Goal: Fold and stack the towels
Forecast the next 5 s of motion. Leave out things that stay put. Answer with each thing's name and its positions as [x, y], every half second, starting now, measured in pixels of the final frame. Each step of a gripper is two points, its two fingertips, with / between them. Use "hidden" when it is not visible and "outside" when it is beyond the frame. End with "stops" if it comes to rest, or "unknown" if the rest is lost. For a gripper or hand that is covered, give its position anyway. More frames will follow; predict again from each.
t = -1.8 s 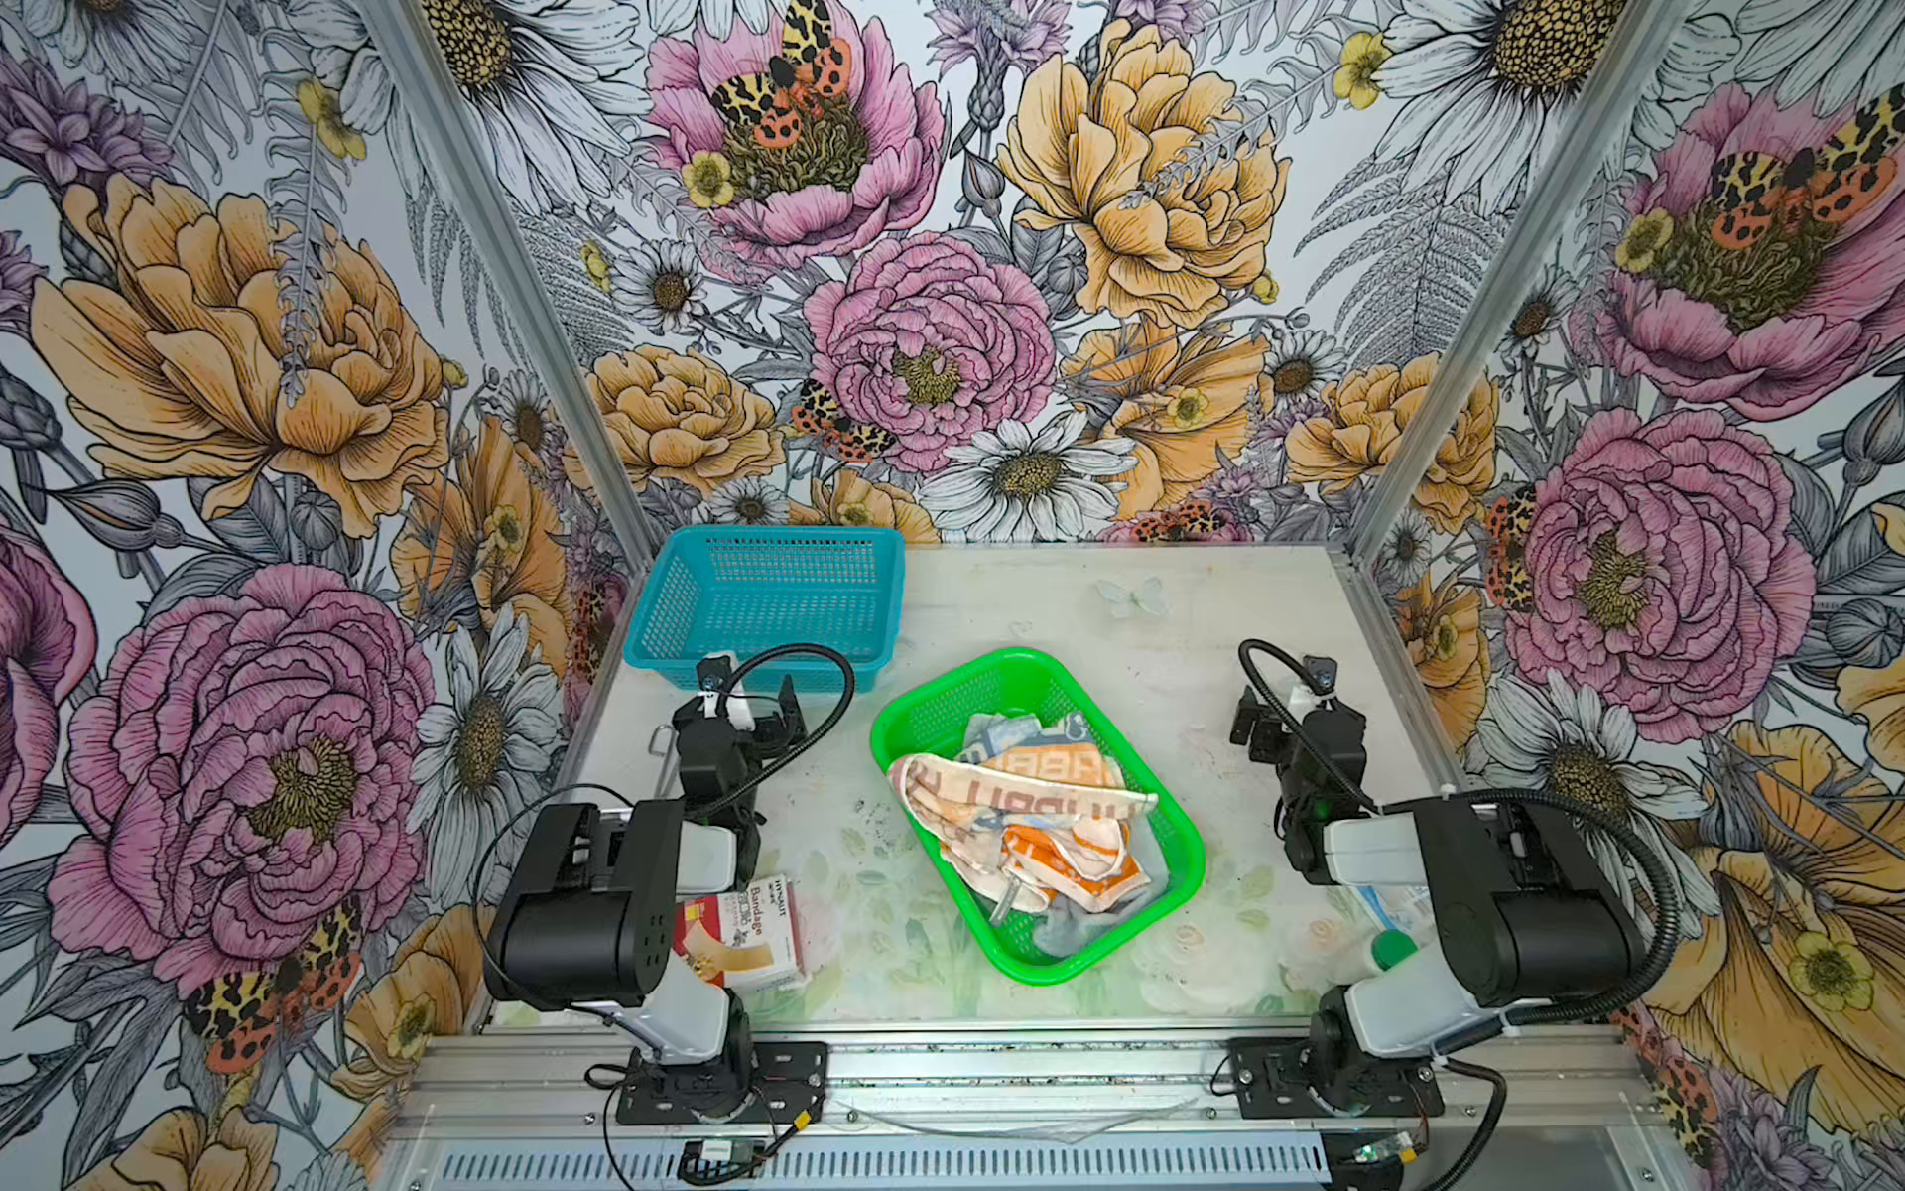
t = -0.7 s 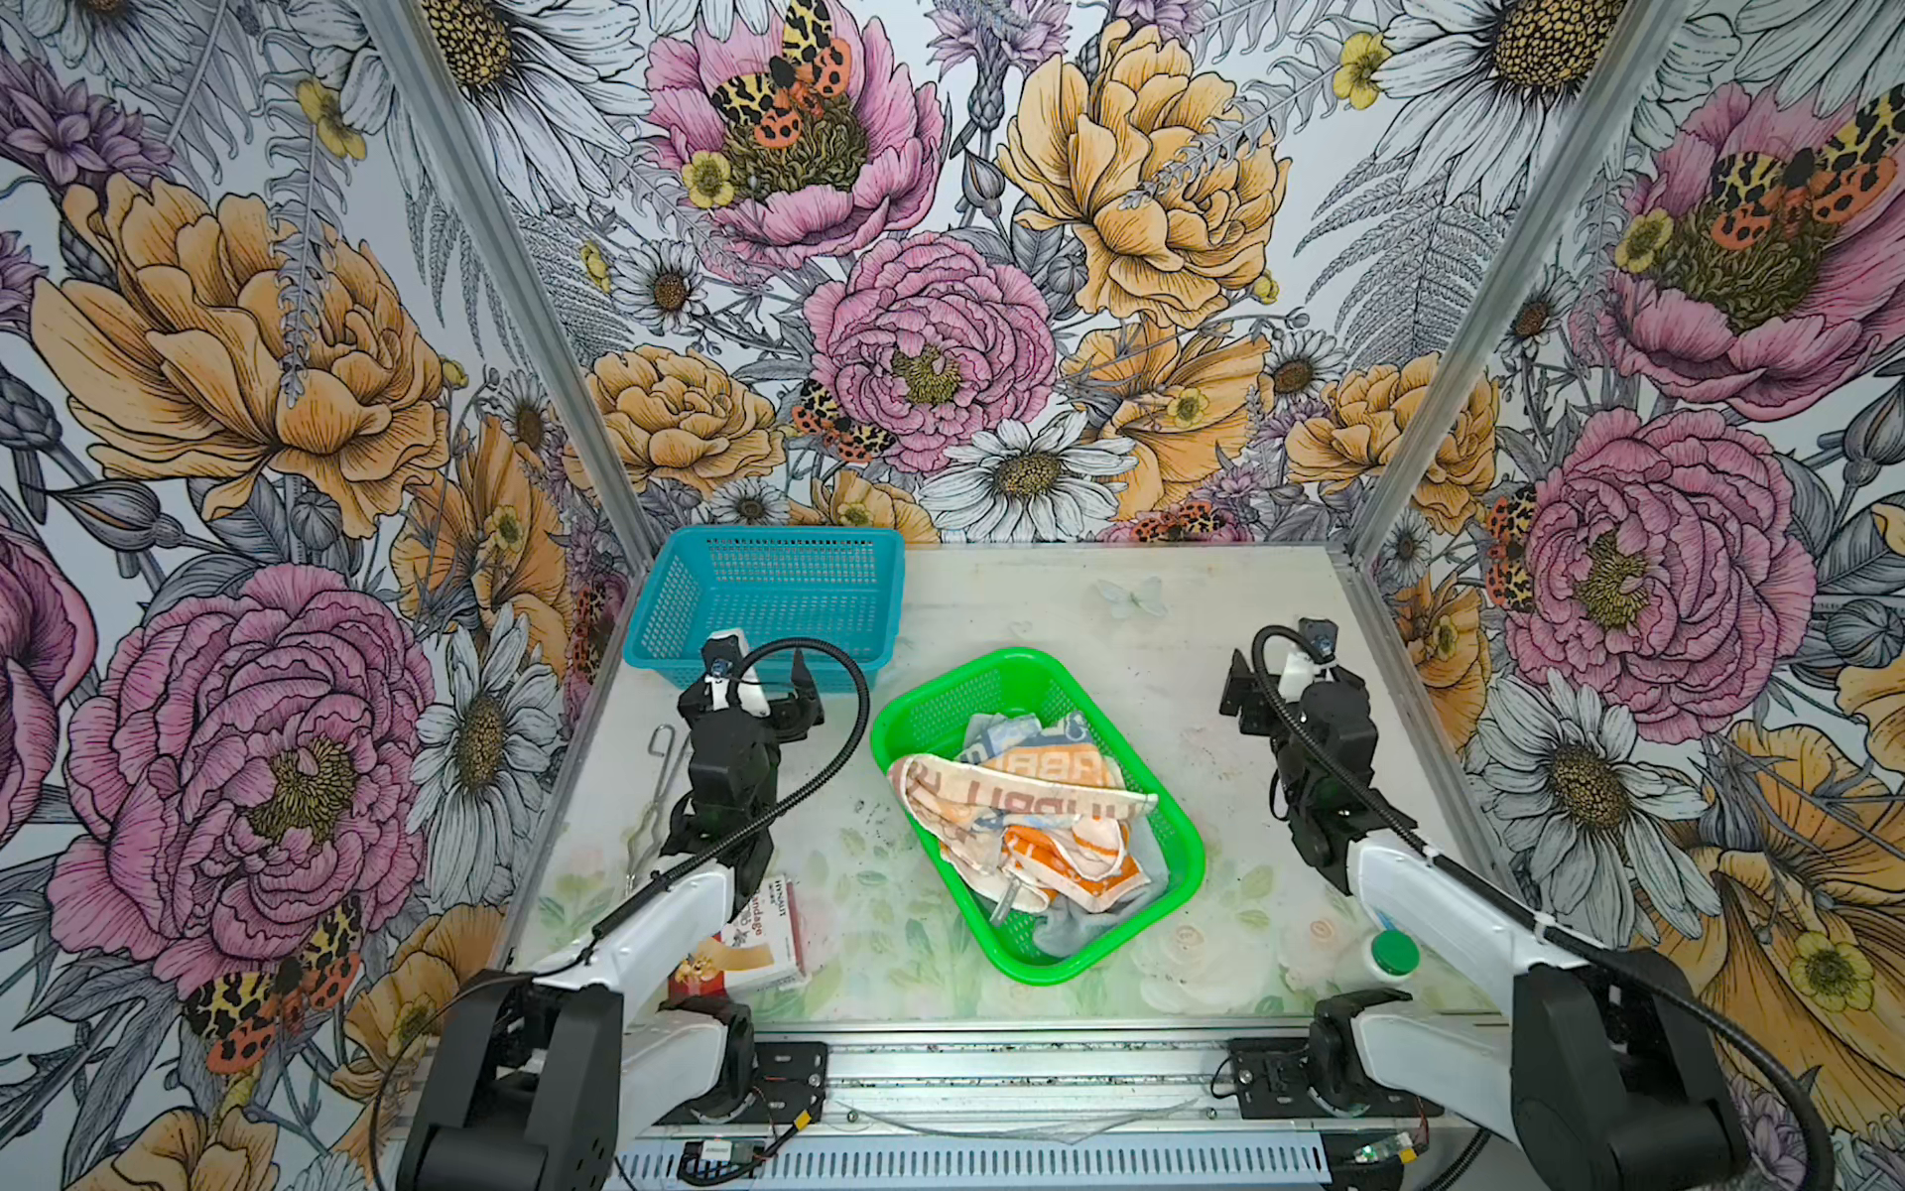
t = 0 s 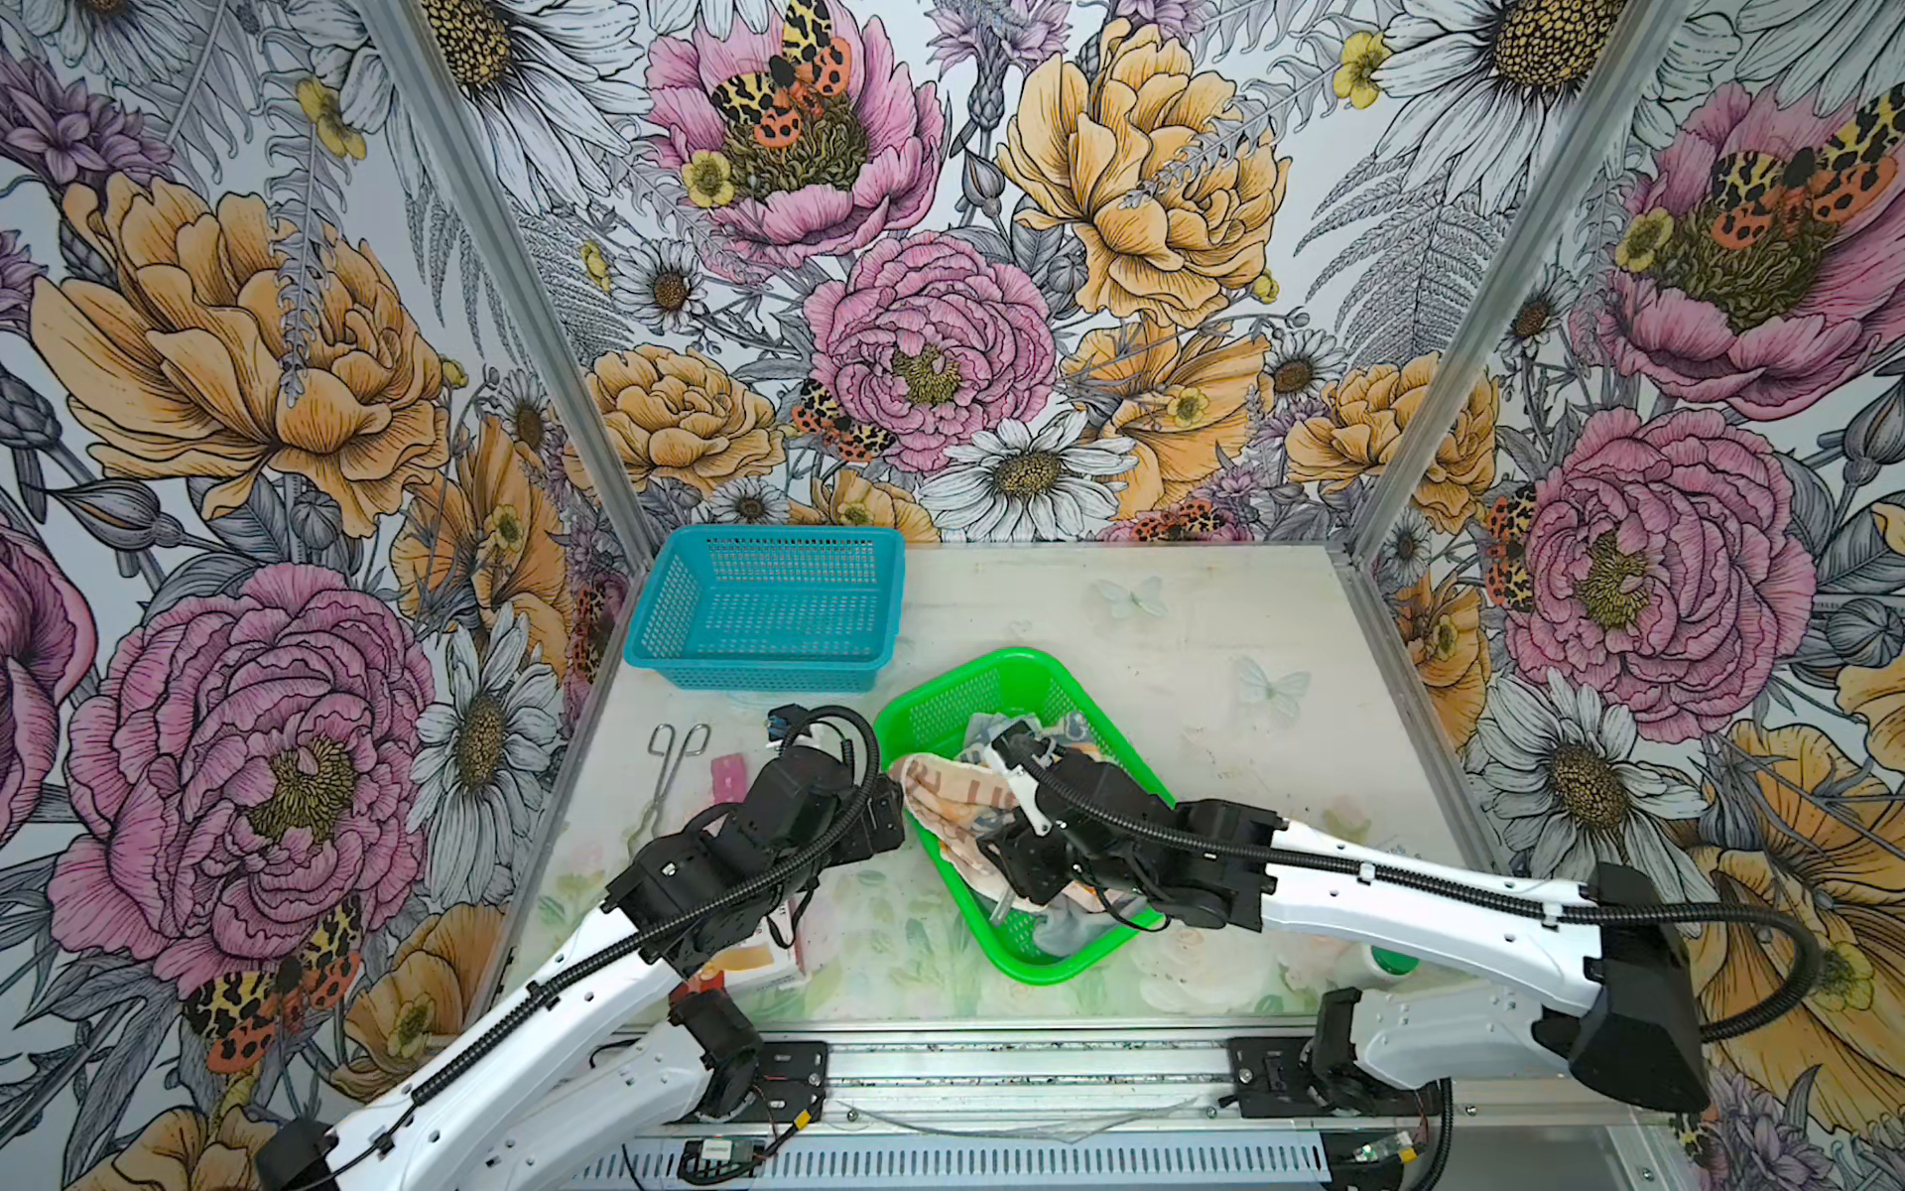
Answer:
green plastic basket: [1036, 813] [1036, 813] [1068, 784] [1132, 741] [1248, 667] [1291, 643] [1334, 650] stops
striped towel with lettering: [1018, 786] [1018, 786] [1052, 762] [1119, 721] [1242, 641] [1285, 619] [1325, 626] [1320, 633] stops
orange and white towel: [1057, 855] [1057, 855] [1089, 824] [1152, 778] [1266, 697] [1305, 673] [1341, 682] stops
gray towel: [1081, 869] [1081, 869] [1115, 835] [1176, 785] [1284, 700] [1321, 674] [1354, 680] stops
robot's left gripper: [819, 810]/[899, 791] [779, 834]/[855, 804] [777, 835]/[853, 805] [787, 831]/[862, 804] [866, 816]/[942, 806] [909, 772]/[986, 766] [981, 761]/[1062, 770] [976, 751]/[1057, 766] [953, 755]/[1033, 773] stops
robot's right gripper: [983, 839]/[1018, 813] [950, 914]/[983, 886] [971, 905]/[983, 895] [1080, 817]/[1092, 812] [1186, 711]/[1197, 708] [1200, 684]/[1211, 681] [1243, 688]/[1254, 687] [1317, 624]/[1362, 634] [1403, 653]/[1447, 682] [1397, 664]/[1435, 690] [1405, 670]/[1407, 671]

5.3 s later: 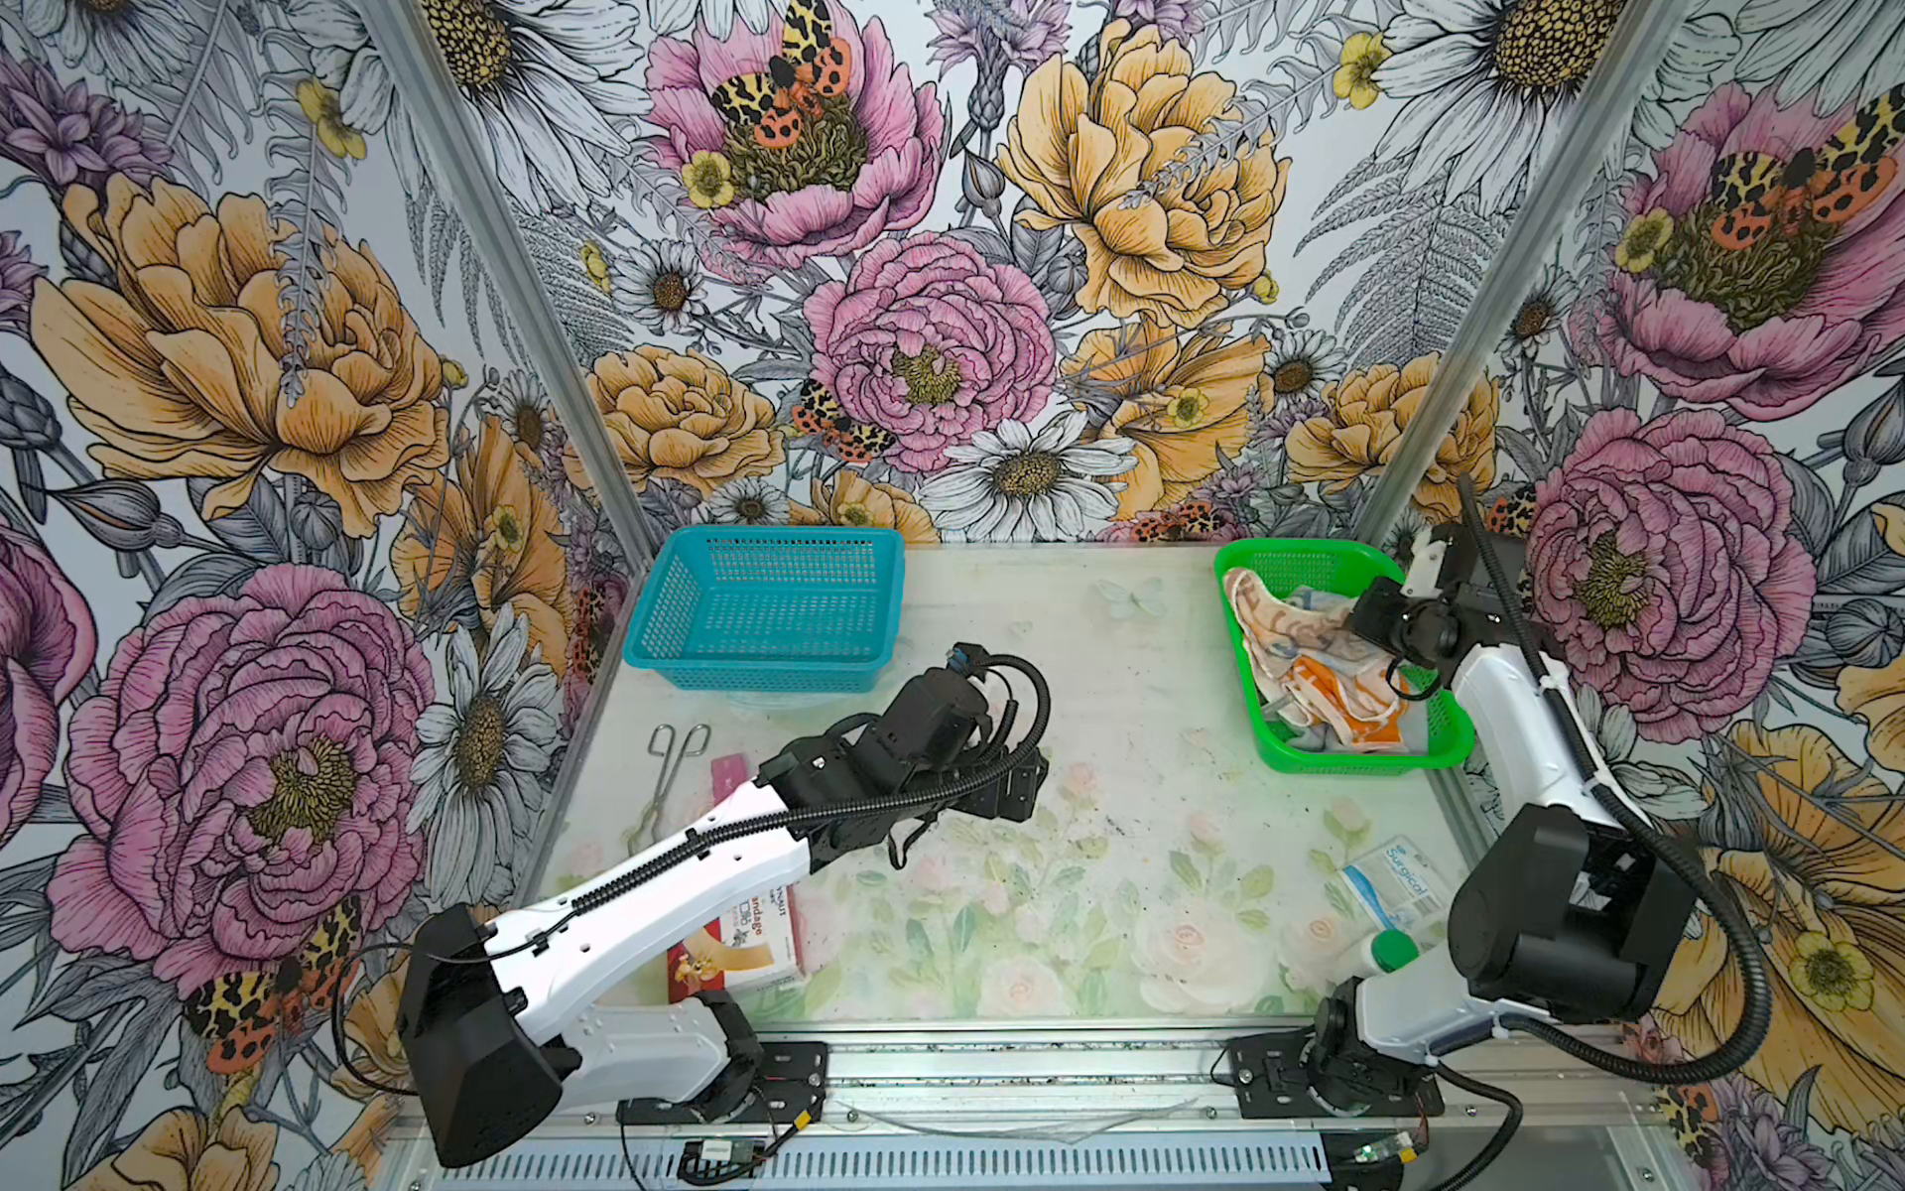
striped towel with lettering: [1310, 631] [1214, 649] [1170, 746] [1108, 825] [1083, 835] [1069, 841] [1064, 842] [1027, 863] [985, 887] stops
robot's left gripper: [966, 750]/[1045, 768] [900, 737]/[978, 743] [847, 788]/[928, 777] [757, 780]/[841, 750] [919, 764]/[993, 764] [1081, 754]/[1130, 770] [1109, 774]/[1121, 779] [1040, 799]/[1041, 799] [1016, 857]/[1043, 868] [911, 809]/[955, 807] [913, 817]/[956, 814]
robot's right gripper: [1361, 610]/[1362, 611] [1123, 576]/[1125, 576] [990, 844]/[991, 844] [939, 871]/[952, 866] [1168, 739]/[1201, 747] [1217, 781]/[1269, 801] [1224, 788]/[1279, 811] [1204, 792]/[1259, 812] [1110, 716]/[1154, 730] [1017, 667]/[1053, 674] [997, 705]/[1029, 708]

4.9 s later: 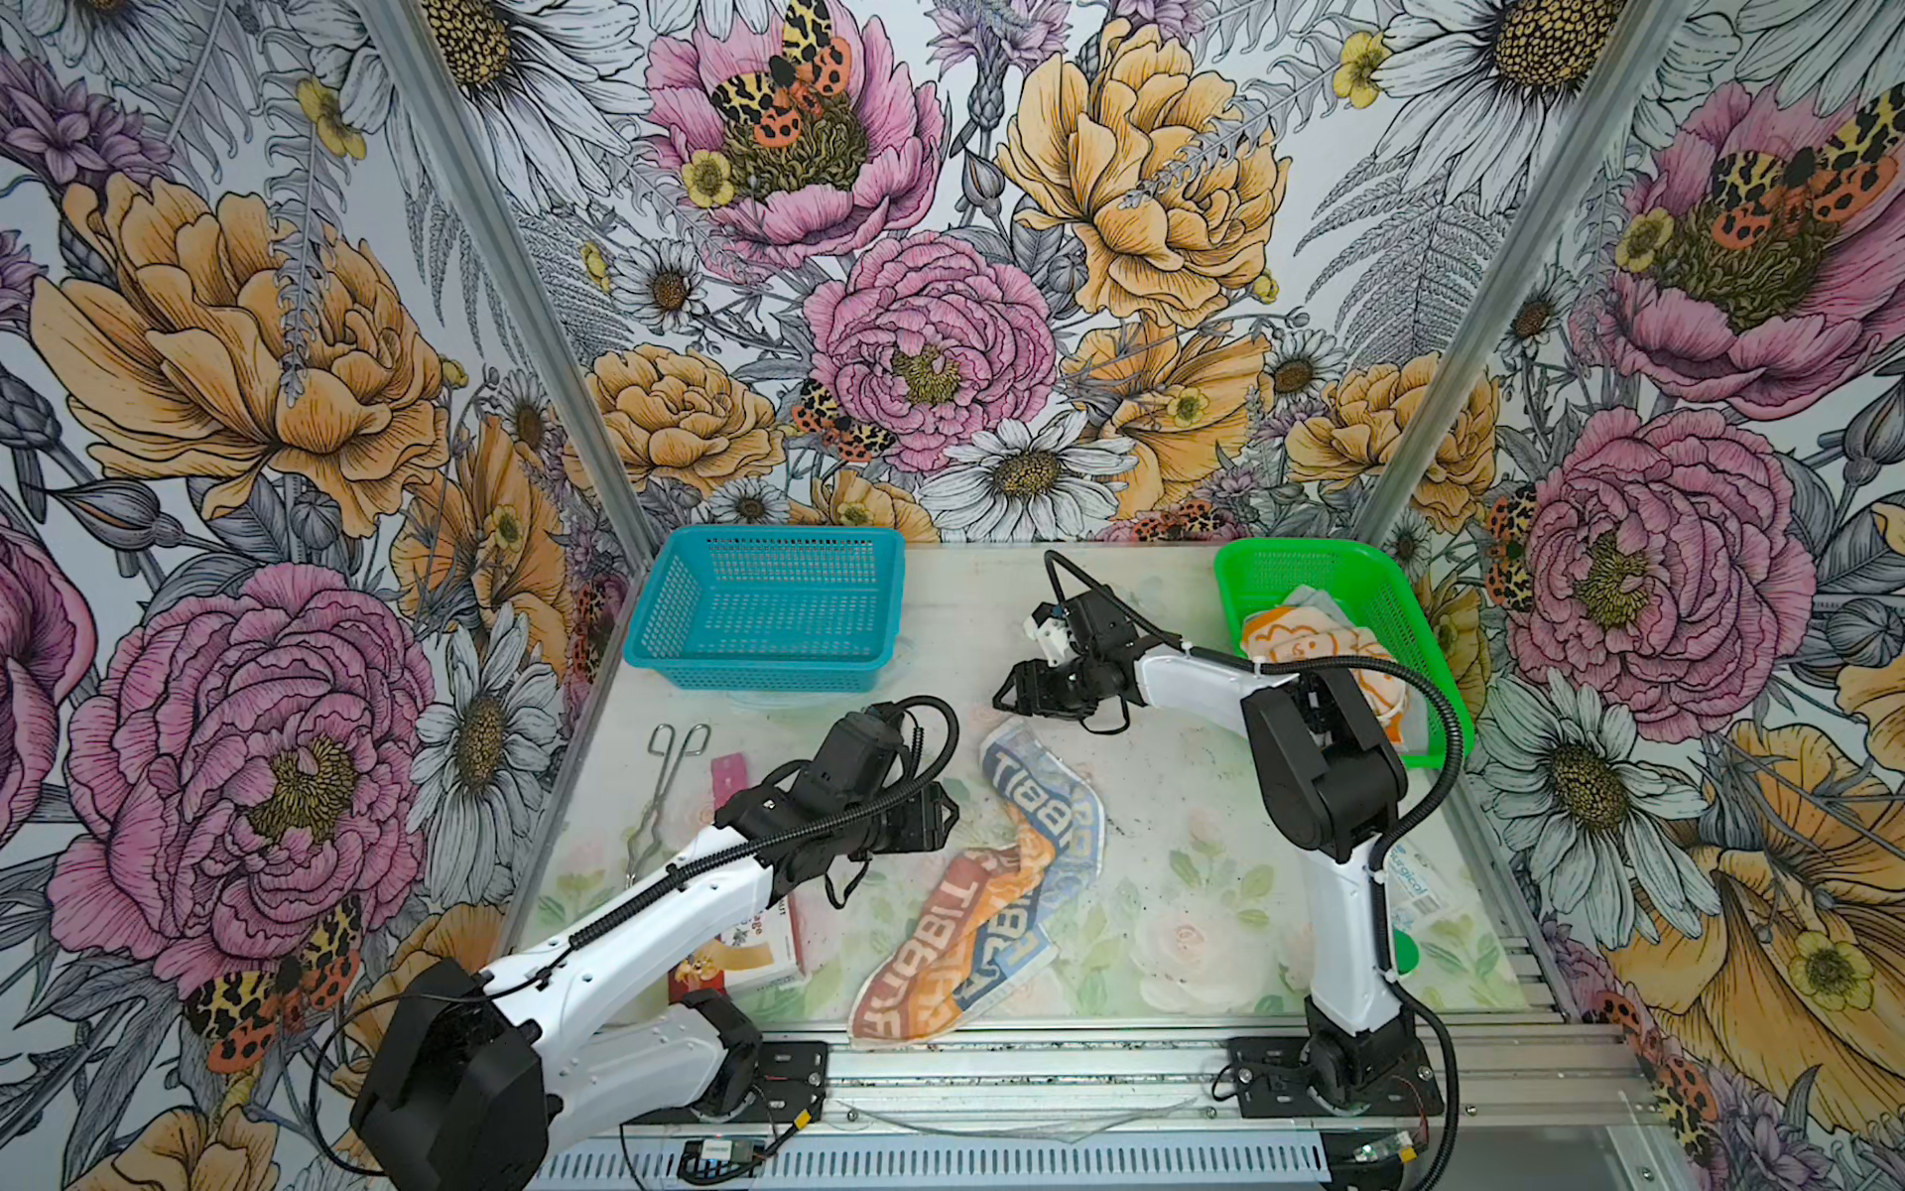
striped towel with lettering: [985, 884] [985, 887] [985, 878] [992, 892] [997, 896] [997, 899] [997, 902] [999, 895] [1007, 856] [1045, 737] [1092, 719]
robot's left gripper: [913, 817]/[957, 814] [913, 817]/[957, 814] [917, 813]/[961, 810] [962, 801]/[1006, 805] [1022, 751]/[1059, 754] [1062, 775]/[1093, 782] [1075, 773]/[1106, 782] [1093, 776]/[1103, 780] [1070, 718]/[1071, 718] [1019, 557]/[1021, 558] [1000, 645]/[1002, 649]
robot's right gripper: [997, 701]/[1029, 705] [1004, 721]/[1022, 722] [1010, 690]/[1012, 690] [1135, 814]/[1138, 814] [1182, 864]/[1185, 865] [1188, 872]/[1191, 873] [1188, 872]/[1191, 872] [1188, 869]/[1191, 870] [1178, 779]/[1181, 779] [1204, 566]/[1208, 566] [1274, 597]/[1276, 595]

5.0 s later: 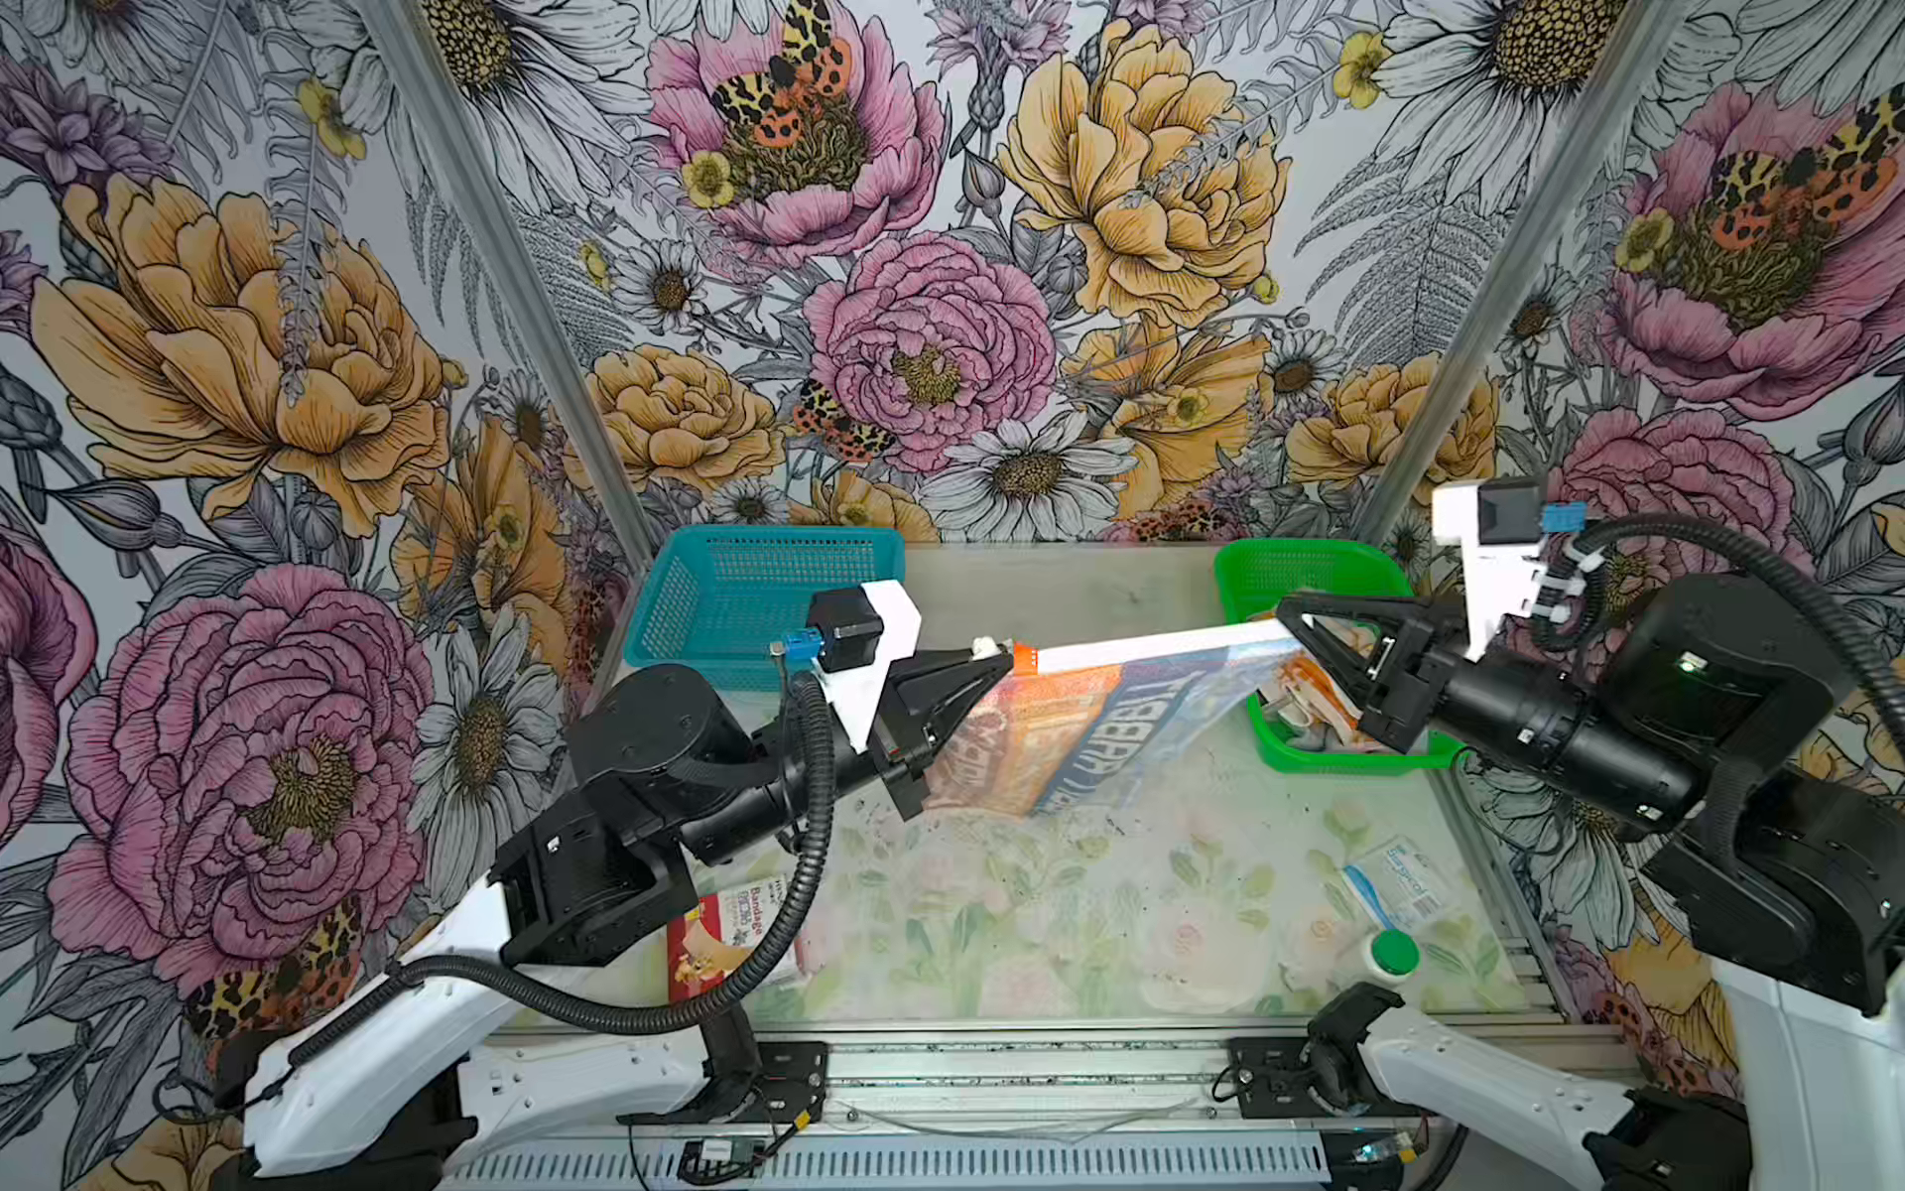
striped towel with lettering: [1095, 724] [1097, 784] [1067, 798] [1052, 779] [1048, 776] [1048, 777] [1048, 777] [1049, 779] [1063, 798] [1075, 802] [1077, 766]
robot's left gripper: [1004, 651]/[1007, 655] [1010, 603]/[1013, 604] [989, 590]/[991, 591] [968, 561]/[998, 561] [968, 530]/[1009, 534] [942, 825]/[972, 827] [922, 916]/[950, 917] [951, 910]/[958, 910] [964, 949]/[966, 950] [978, 957]/[979, 957] [998, 870]/[999, 870]
robot's right gripper: [1285, 598]/[1287, 596] [1245, 604]/[1248, 604] [1151, 600]/[1154, 600] [1123, 581]/[1126, 581] [1131, 546]/[1189, 545] [1141, 842]/[1181, 845] [1146, 923]/[1188, 927] [1139, 919]/[1161, 922] [1175, 956]/[1177, 956] [1194, 951]/[1197, 952] [1201, 890]/[1203, 891]

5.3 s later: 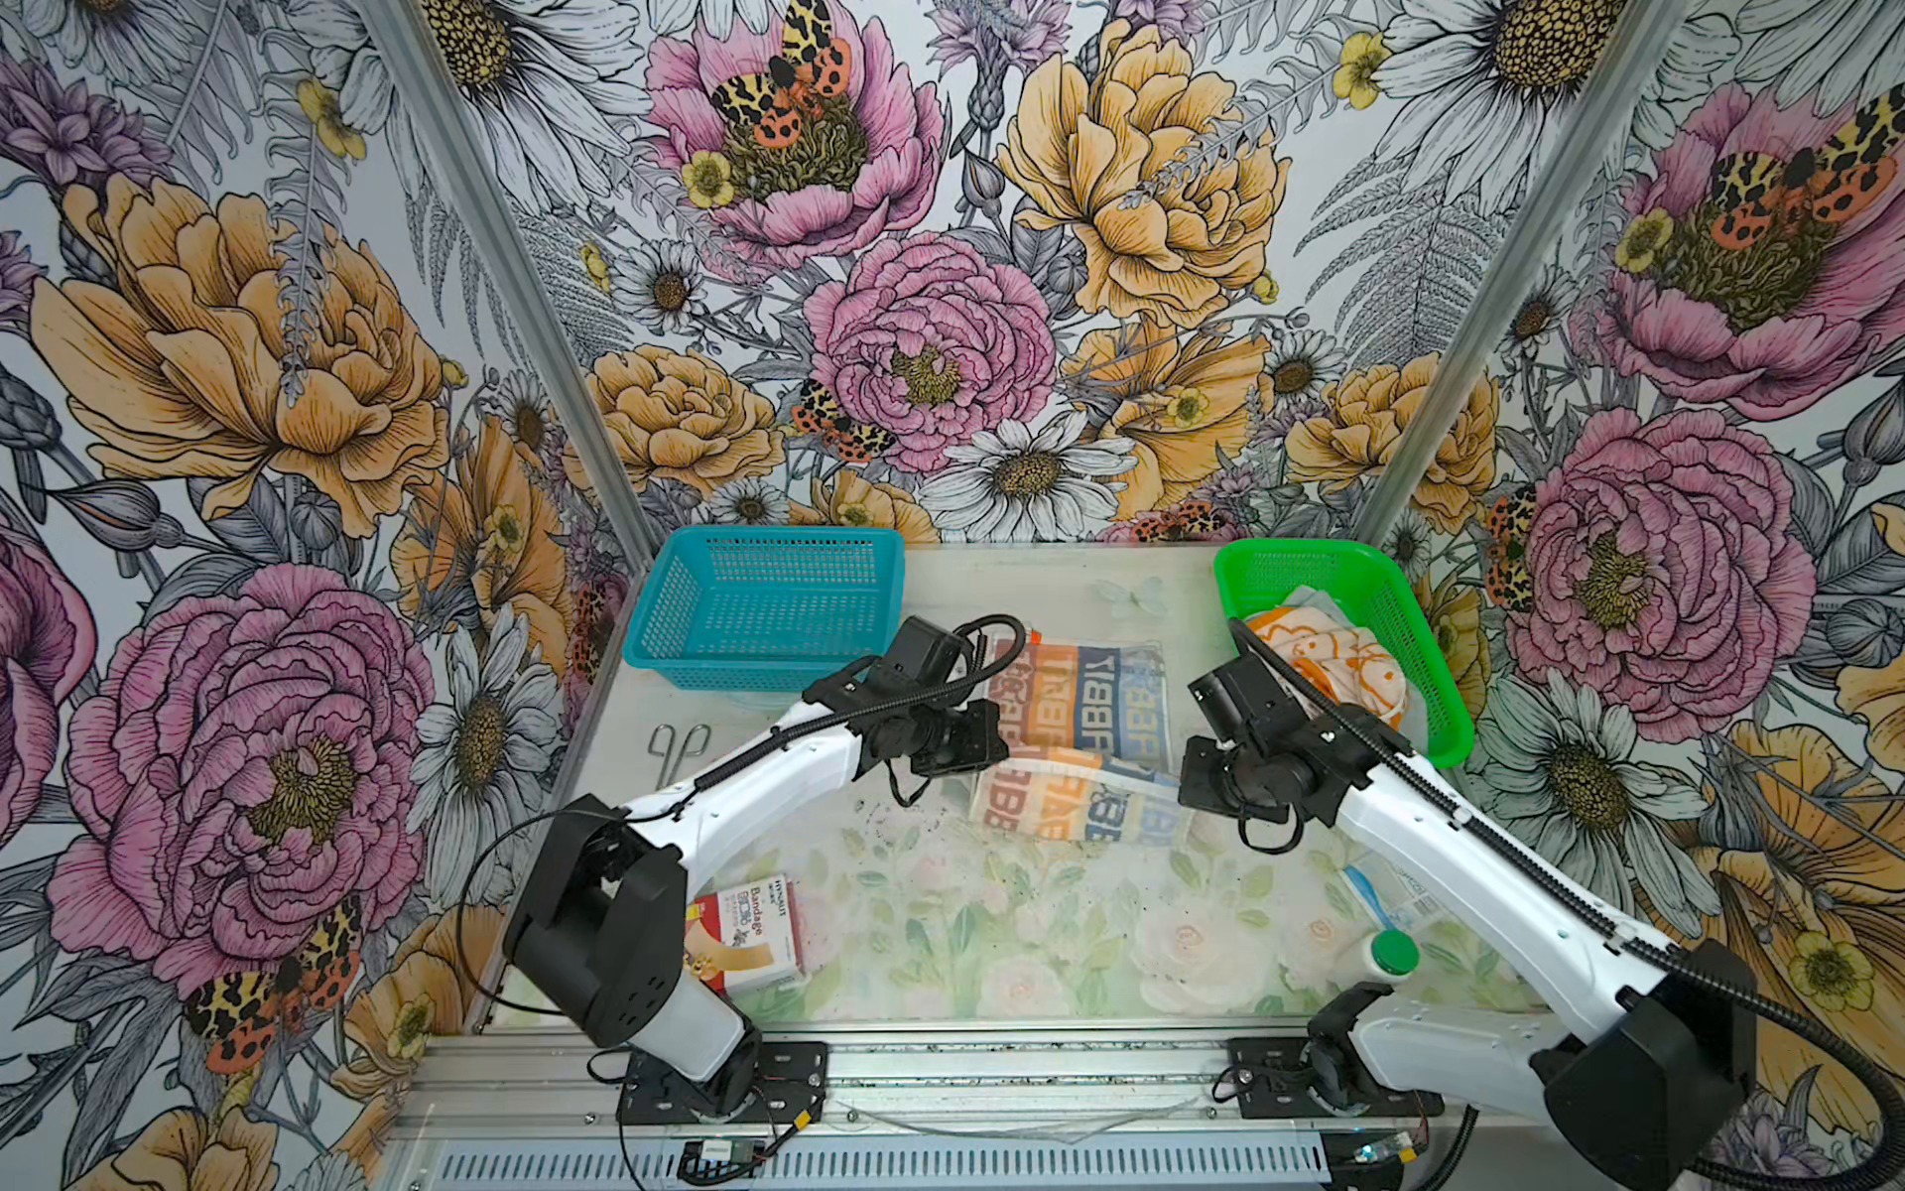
robot's left gripper: [1004, 755]/[1006, 755] [1010, 652]/[1011, 652] [1001, 655]/[1002, 655] [993, 633]/[1014, 629] [995, 707]/[1018, 707] [1000, 764]/[1021, 763] [983, 792]/[1007, 790] [960, 793]/[980, 790] [959, 775]/[977, 771] [973, 776]/[987, 773] [986, 765]/[988, 765]
robot's right gripper: [1203, 787]/[1205, 787] [1186, 683]/[1188, 683] [1163, 667]/[1165, 667] [1146, 658]/[1190, 661] [1130, 699]/[1172, 703] [1115, 668]/[1155, 673] [1137, 666]/[1180, 671] [1150, 785]/[1191, 793] [1139, 777]/[1177, 786] stops

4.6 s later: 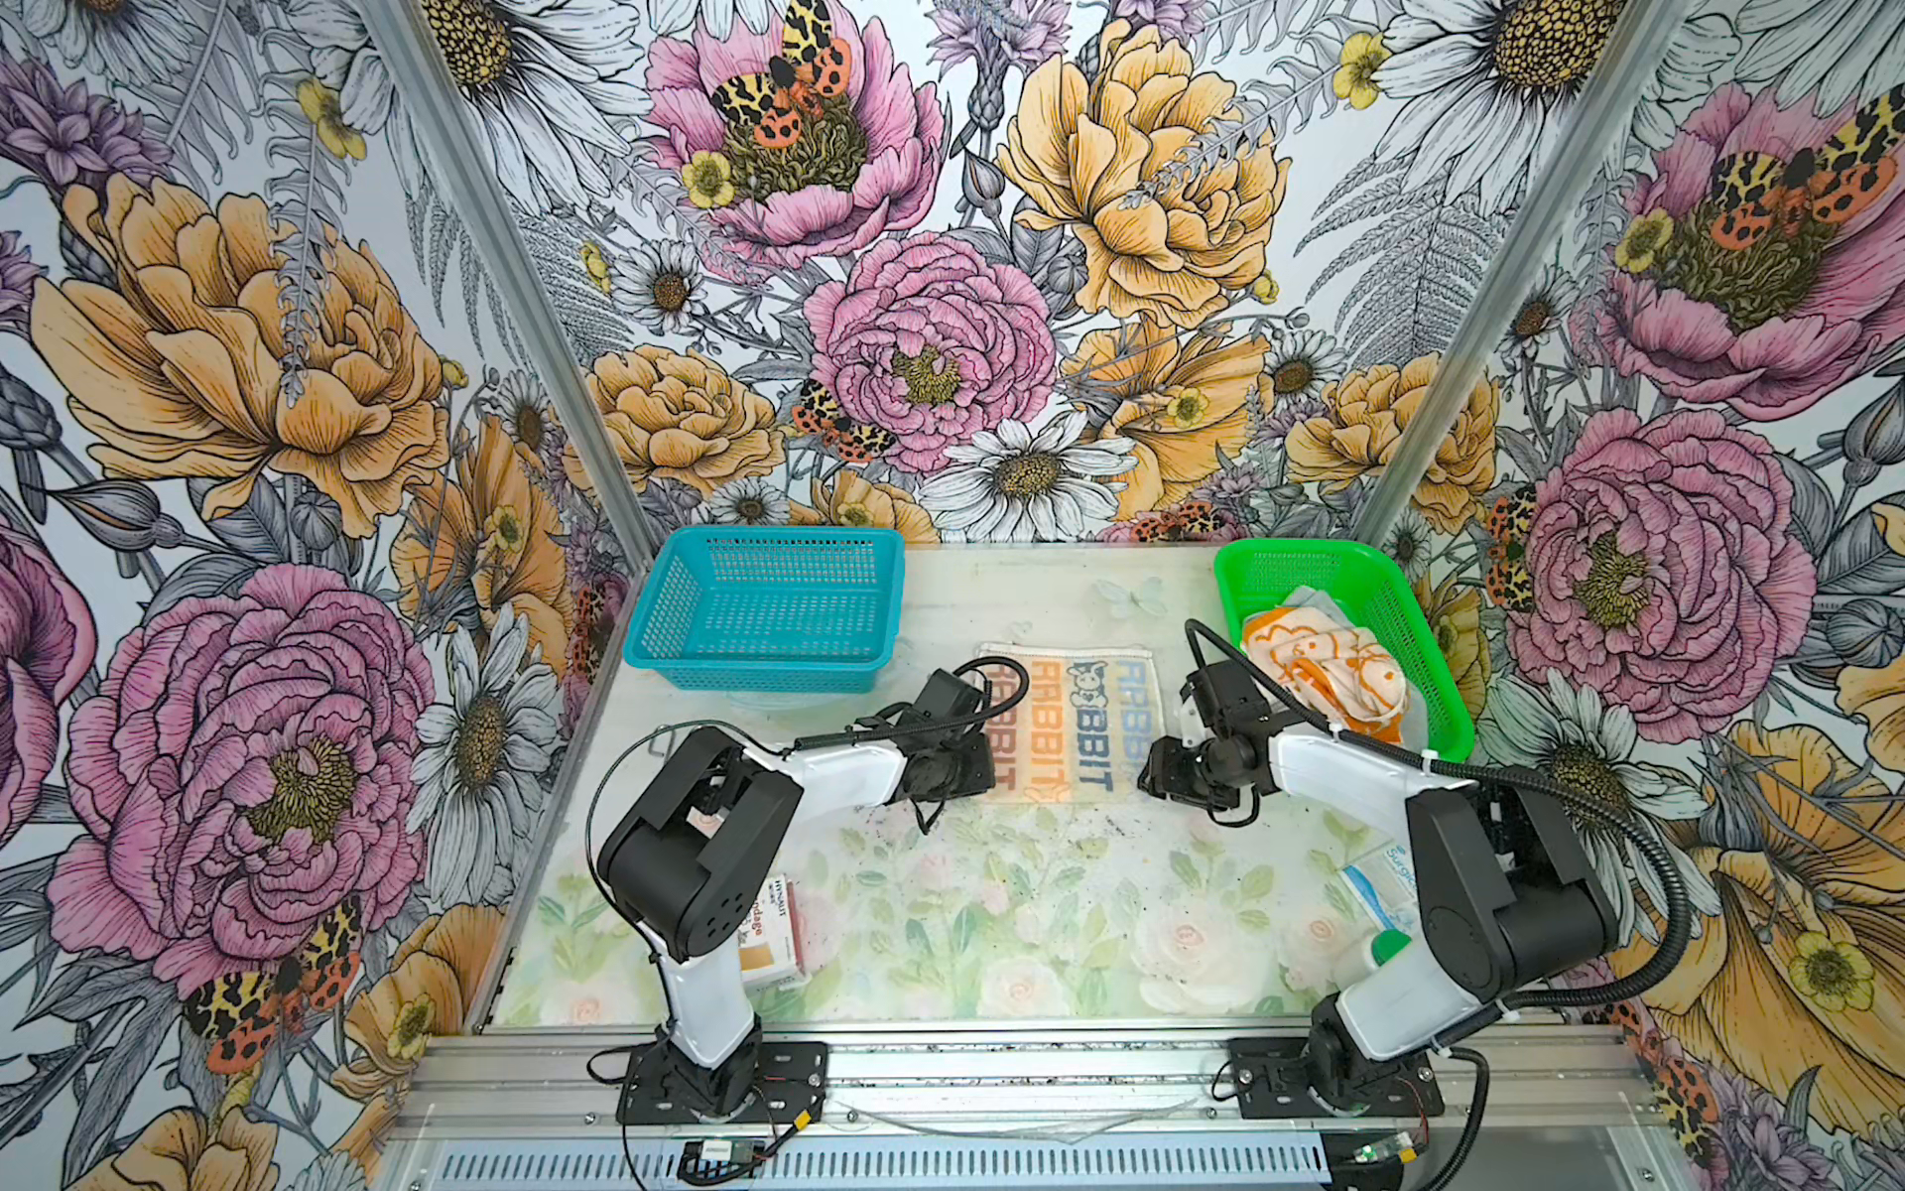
striped towel with lettering: [1072, 724] [1072, 726] [1055, 745] [1048, 753] [1045, 756] [1060, 783] [1047, 813] [1039, 825] [1034, 825] [1031, 835] [1035, 859]
robot's left gripper: [975, 776]/[988, 774] [987, 764]/[989, 764] [977, 802]/[978, 802] [958, 826]/[964, 826] [950, 849]/[975, 844] [961, 852]/[962, 852] [936, 903]/[938, 902] [929, 911]/[946, 908] [900, 904]/[923, 899] [906, 893]/[931, 889] [923, 936]/[925, 936]
robot's right gripper: [1140, 783]/[1174, 791] [1140, 785]/[1174, 793] [1140, 786]/[1173, 794] [1143, 796]/[1165, 801] [1141, 813]/[1151, 815] [1158, 864]/[1160, 864] [1160, 897]/[1182, 901] [1134, 916]/[1166, 920] [1112, 915]/[1138, 919] [1119, 923]/[1121, 924] [1138, 949]/[1140, 949]

